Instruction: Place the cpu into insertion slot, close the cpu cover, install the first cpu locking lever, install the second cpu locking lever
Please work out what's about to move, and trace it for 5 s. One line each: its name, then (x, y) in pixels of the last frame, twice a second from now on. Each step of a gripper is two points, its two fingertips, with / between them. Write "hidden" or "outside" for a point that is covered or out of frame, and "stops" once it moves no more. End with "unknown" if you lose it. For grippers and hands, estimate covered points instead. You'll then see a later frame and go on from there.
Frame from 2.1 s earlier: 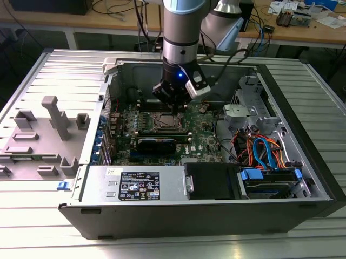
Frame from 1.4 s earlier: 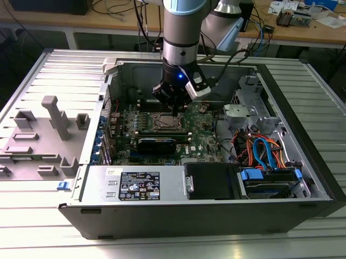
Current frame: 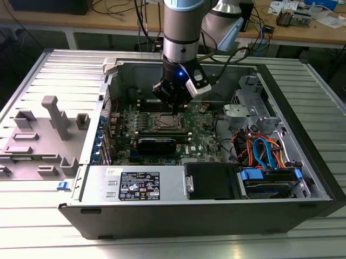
gripper: (175, 113)/(175, 113) (175, 114)/(175, 114) (175, 117)/(175, 117) (175, 118)/(175, 118) (172, 118)/(172, 118) (170, 120)/(170, 120) (169, 124)/(169, 124) (164, 125)/(164, 125) stops

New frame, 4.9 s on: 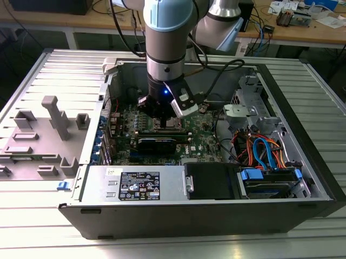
gripper: (164, 125)/(163, 125) (163, 125)/(163, 125) (163, 127)/(162, 127) (162, 127)/(162, 127) (160, 129)/(159, 129) (156, 130)/(156, 130) (156, 129)/(155, 129) stops

